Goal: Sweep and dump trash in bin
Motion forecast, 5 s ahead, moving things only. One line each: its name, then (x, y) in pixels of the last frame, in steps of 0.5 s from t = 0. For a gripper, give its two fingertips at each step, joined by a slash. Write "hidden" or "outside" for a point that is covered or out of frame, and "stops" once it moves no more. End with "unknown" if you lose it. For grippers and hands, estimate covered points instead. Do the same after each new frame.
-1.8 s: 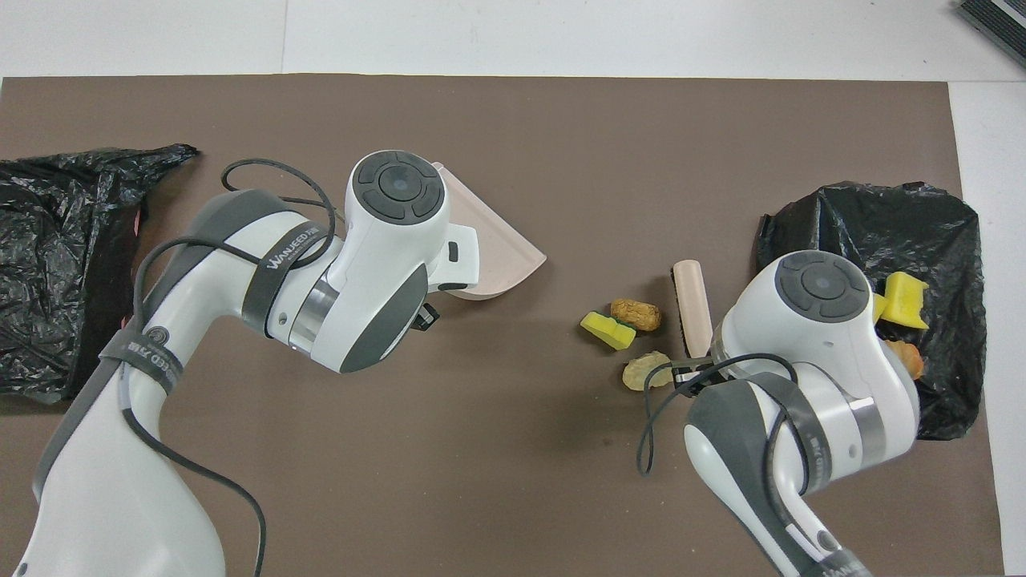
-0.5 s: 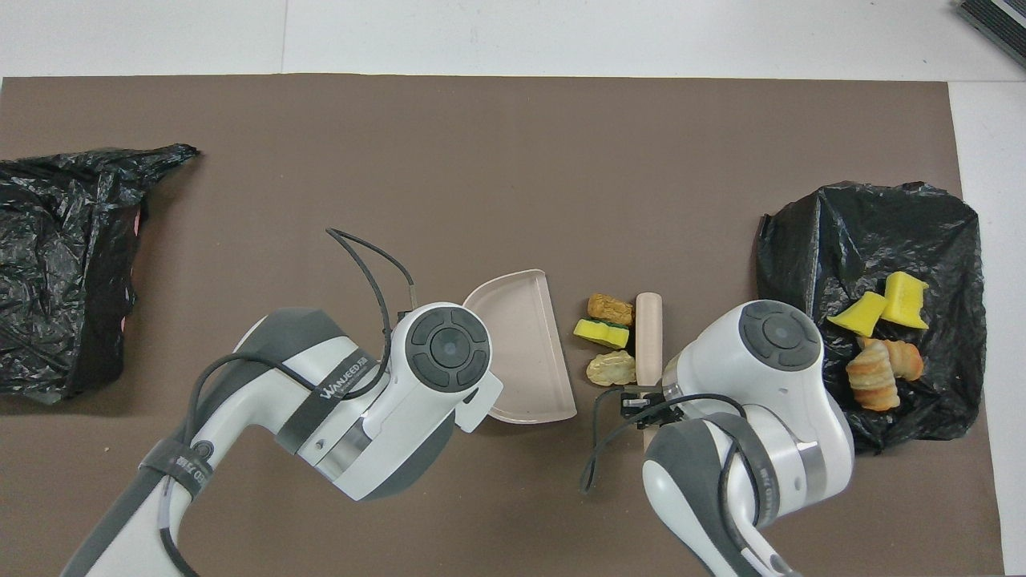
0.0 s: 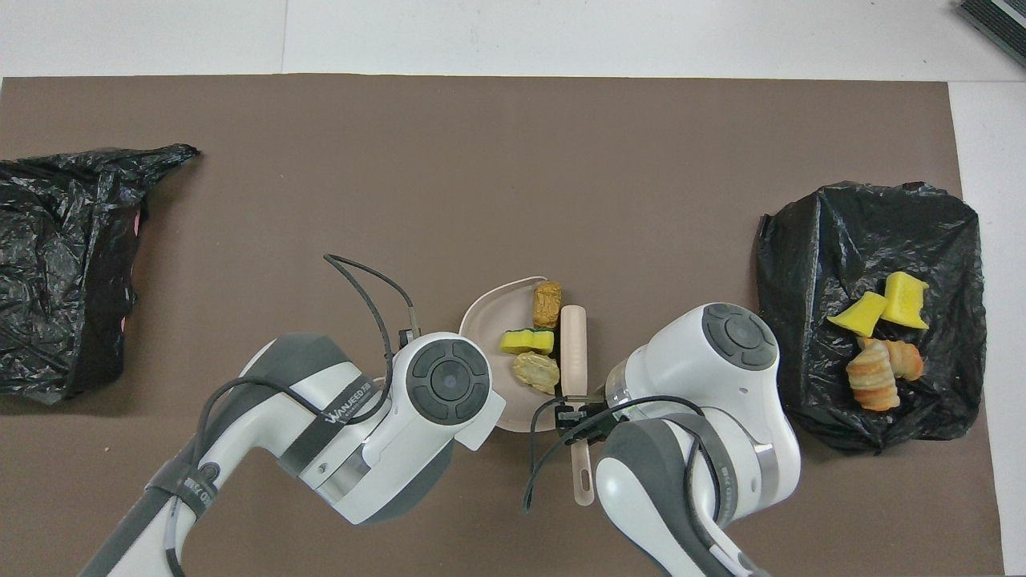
beige dustpan: (500, 353) (498, 346) (466, 312) (386, 272) (270, 242) (144, 244) (50, 248) (10, 261) hidden hidden hidden
beige hand brush: (577, 404) (549, 408) (604, 442) (602, 480) (537, 478) (516, 471) stops
brown nugget: (547, 303) (522, 289) (486, 255) (413, 212) (305, 178) (190, 181) (74, 185) (12, 197) (12, 220) (25, 242) (23, 245)
yellow-green sponge piece: (527, 341) (488, 327) (453, 290) (376, 249) (264, 220) (147, 221) (42, 233) hidden hidden hidden hidden
pale food chunk: (535, 370) (488, 357) (452, 323) (374, 284) (262, 255) (144, 256) hidden hidden hidden (22, 282) (8, 289)
robot's left gripper: (412, 391)/(409, 370) (406, 370)/(403, 350) (364, 333)/(362, 312) (278, 290)/(277, 268) (144, 262)/(144, 237) (13, 263)/(15, 238) outside outside outside outside outside
robot's right gripper: (585, 438)/(569, 437) (555, 437)/(539, 437) (634, 491)/(614, 494) (618, 529)/(599, 531) (549, 517)/(531, 517) (529, 504)/(512, 504) (522, 503)/(506, 503) (540, 503)/(486, 505) (569, 498)/(501, 500) (632, 480)/(560, 480) (759, 412)/(681, 416)

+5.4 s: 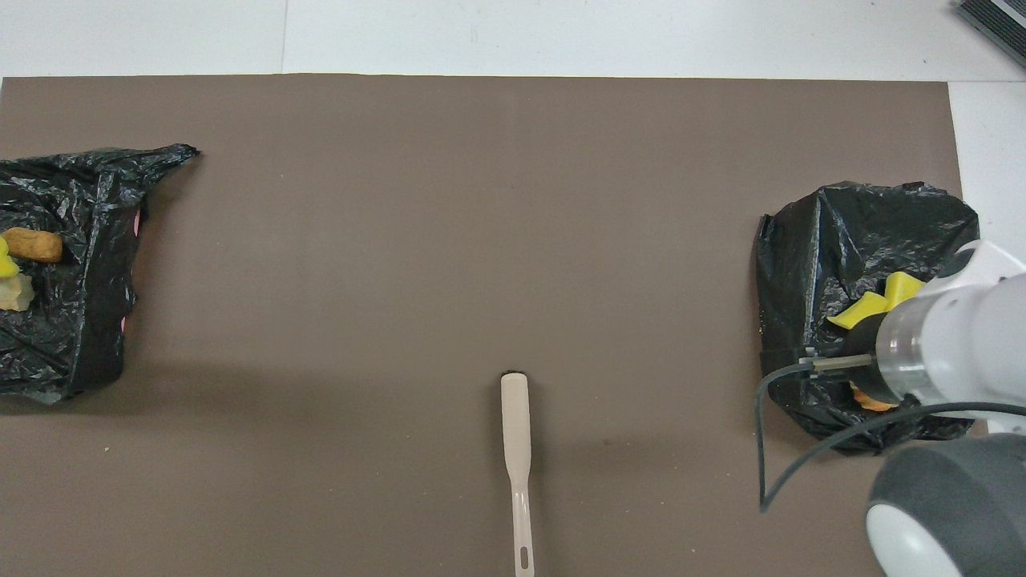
beige dustpan: hidden (19, 270) (93, 245) (164, 220) (269, 209) (380, 205) (467, 222) (495, 228) (507, 236) stops
robot's left gripper: outside outside outside (65, 315)/(45, 297) (217, 309)/(194, 299) (360, 305)/(336, 298) (463, 310)/(441, 307) (505, 310)/(484, 309) (516, 296)/(470, 296) (420, 240)/(353, 246) (274, 209)/(200, 207)
robot's right gripper: (855, 359)/(772, 364) (954, 292)/(868, 288) (970, 272)/(883, 266) (972, 271)/(885, 271) (973, 271)/(886, 272) stops

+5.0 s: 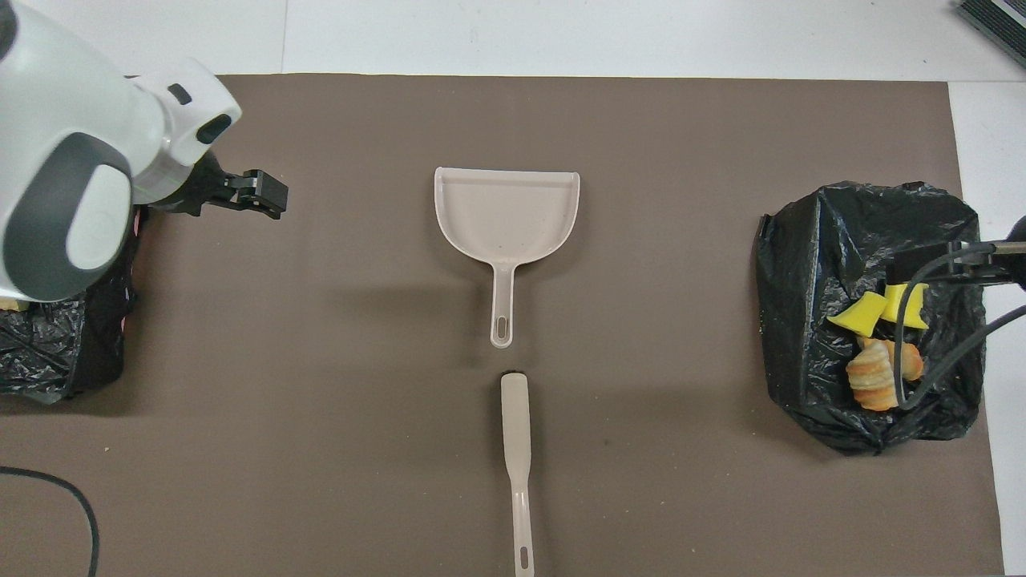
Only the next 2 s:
robot's left gripper: (272, 209)/(198, 207) (161, 227)/(80, 219) (132, 249)/(44, 242) (114, 272)/(23, 263) (110, 275)/(20, 266)

